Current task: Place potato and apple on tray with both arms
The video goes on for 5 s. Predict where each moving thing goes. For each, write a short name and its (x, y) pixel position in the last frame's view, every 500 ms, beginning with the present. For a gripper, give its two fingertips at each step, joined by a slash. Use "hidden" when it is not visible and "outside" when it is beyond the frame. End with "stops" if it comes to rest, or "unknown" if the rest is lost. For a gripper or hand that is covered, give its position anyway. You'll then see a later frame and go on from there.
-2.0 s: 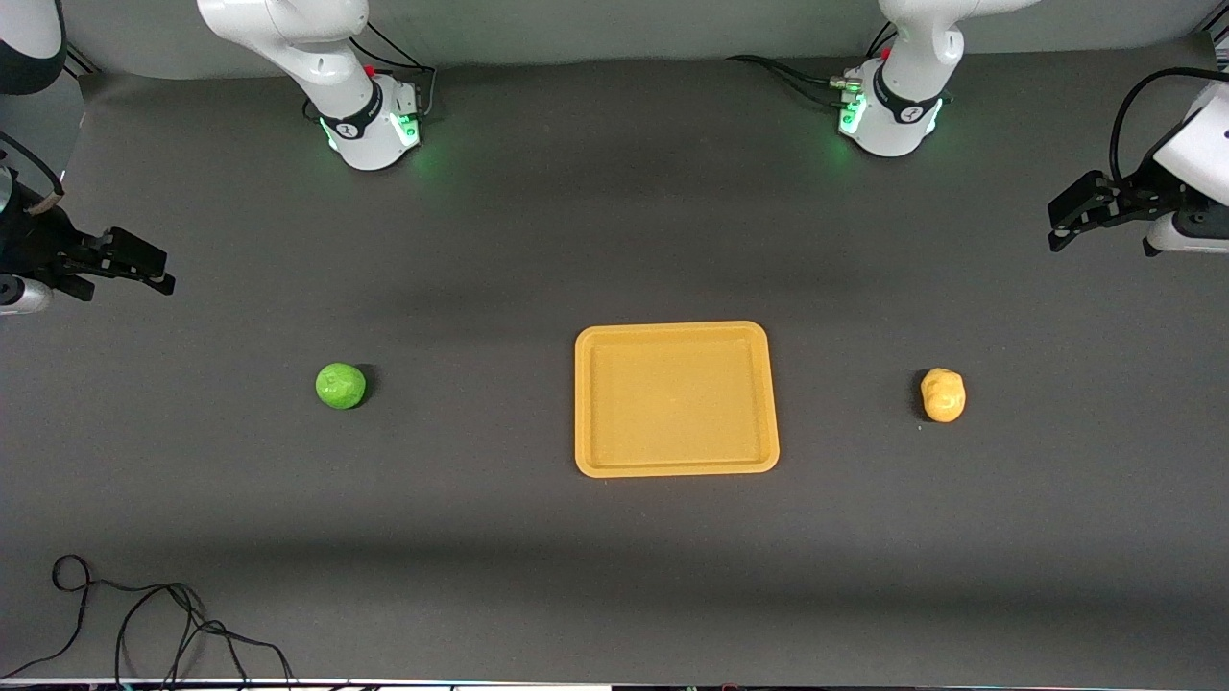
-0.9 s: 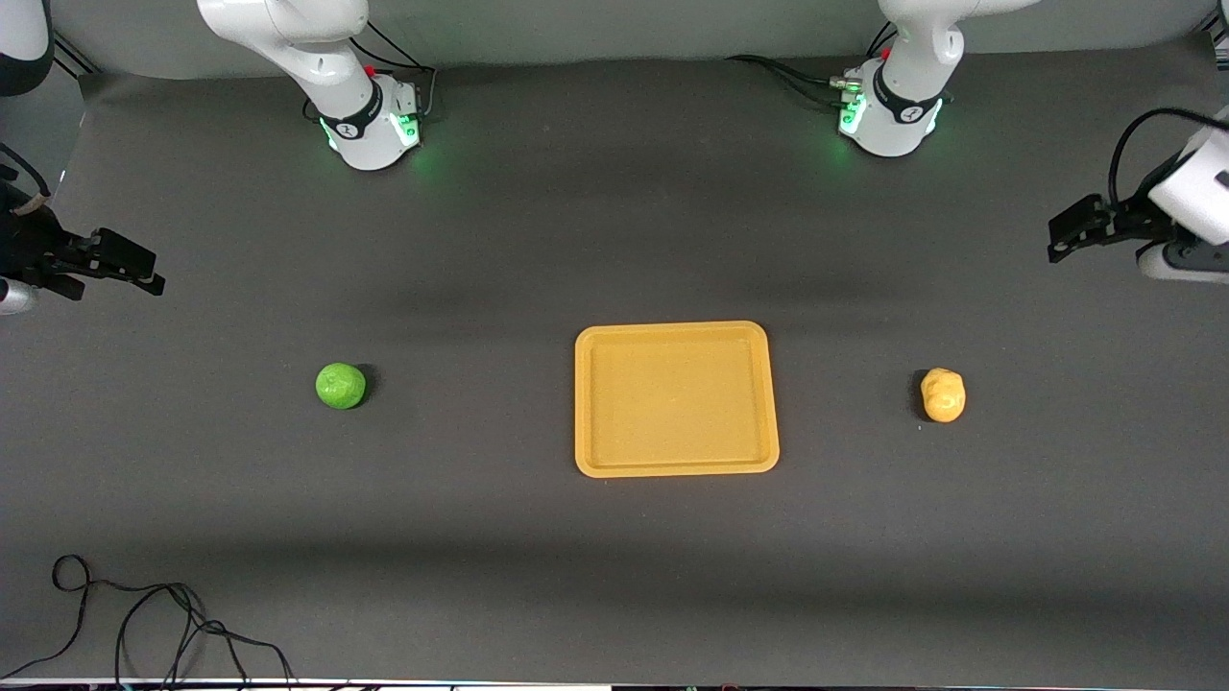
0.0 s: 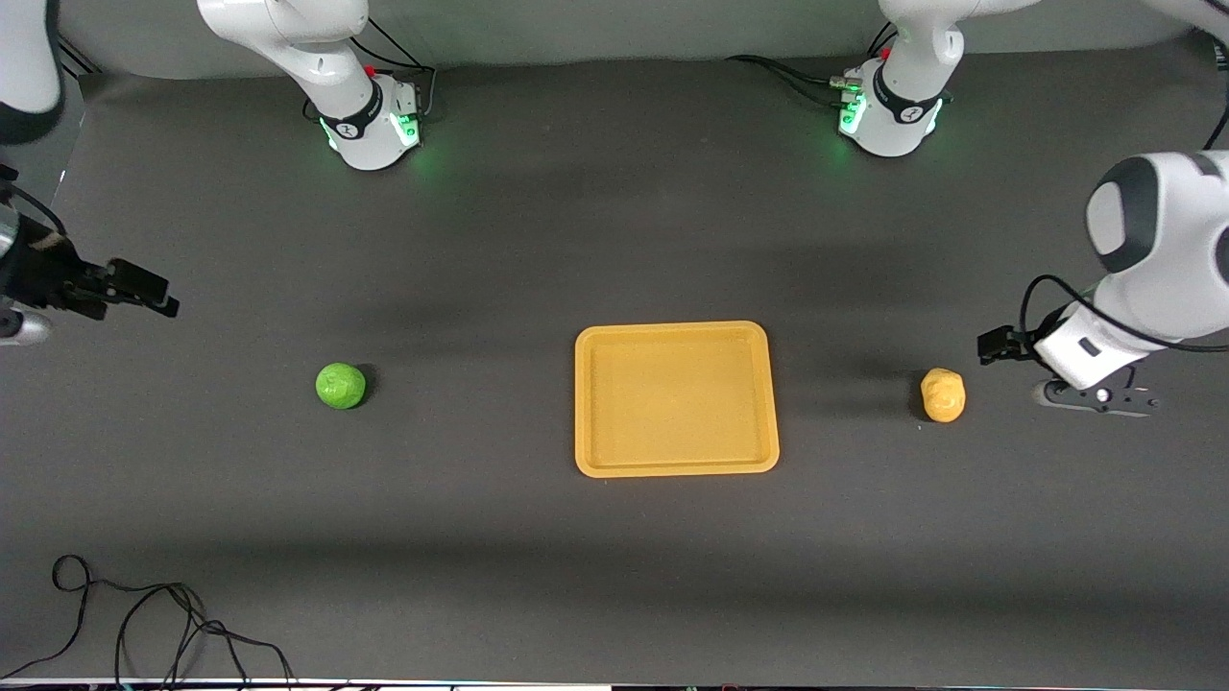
green apple: (340, 386) (340, 386) (340, 386) (340, 386) (340, 386) (337, 386) (330, 386) (302, 388) (343, 390) (400, 390) (485, 393)
yellow potato: (943, 395) (943, 395) (943, 395) (941, 399) (952, 391) (892, 370) (788, 360) hidden hidden hidden hidden
robot's left gripper: (986, 359)/(1051, 365) (939, 381)/(995, 388) (919, 389)/(970, 396) (922, 395)/(961, 400) (938, 391)/(977, 394) (875, 363)/(918, 360) (770, 351)/(811, 346) (724, 370)/(761, 363) (720, 381)/(755, 374) (714, 384)/(764, 374) (715, 397)/(767, 386)
robot's right gripper: (109, 314)/(175, 312) (179, 365)/(244, 361) (252, 378)/(308, 373) (286, 370)/(336, 369) (306, 378)/(353, 378) (310, 382)/(356, 382) (314, 386)/(351, 386) (279, 387)/(320, 387) (320, 389)/(364, 386) (378, 384)/(424, 386) (422, 384)/(468, 387)

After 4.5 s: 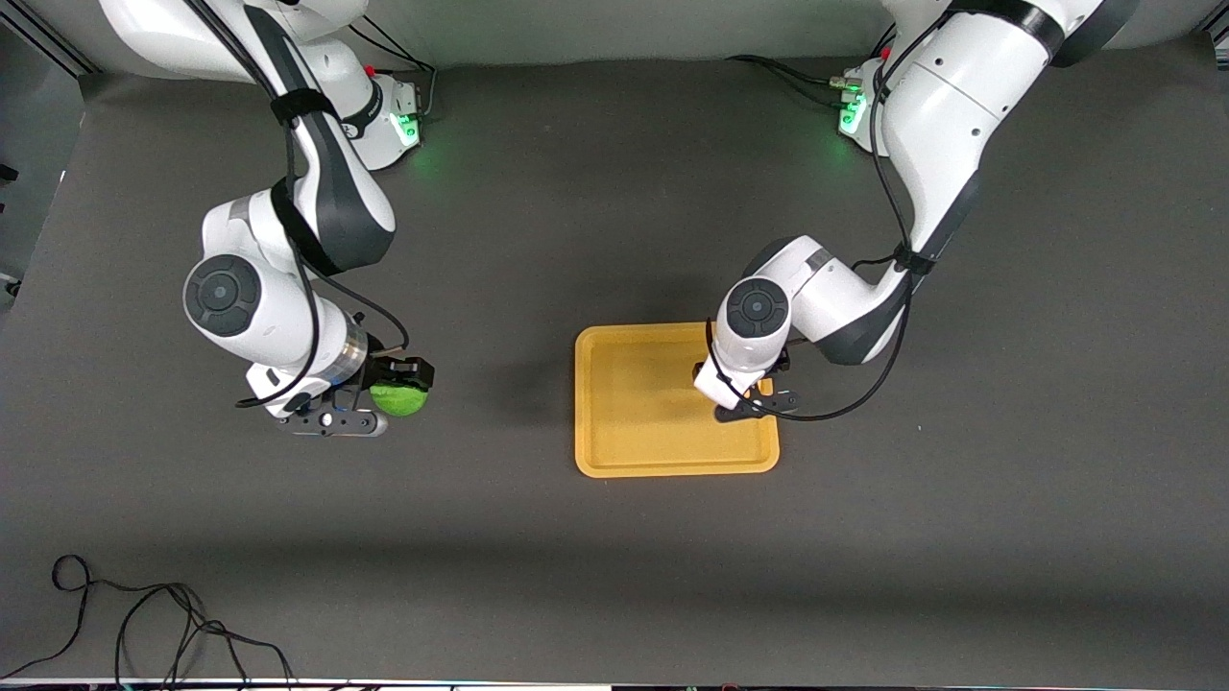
green apple: (397, 390) (482, 393) (566, 396) (646, 388) (658, 388) (663, 389) (663, 390) (658, 392) stops
robot's left gripper: (714, 384)/(763, 374) (715, 396)/(766, 385) (813, 403)/(874, 392) (973, 348)/(1043, 345) (1046, 302)/(1124, 296) (1112, 274)/(1196, 270) (1078, 252)/(1161, 252) (1083, 250)/(1167, 250) (1060, 255)/(1143, 257) stops
robot's right gripper: (377, 384)/(423, 386) (418, 384)/(464, 387) (538, 393)/(583, 399) (621, 389)/(663, 390) (637, 391)/(678, 391) (634, 389)/(674, 389) (636, 389)/(676, 389) (625, 390)/(676, 391) (541, 395)/(599, 401) (405, 384)/(467, 392) (261, 348)/(325, 356)

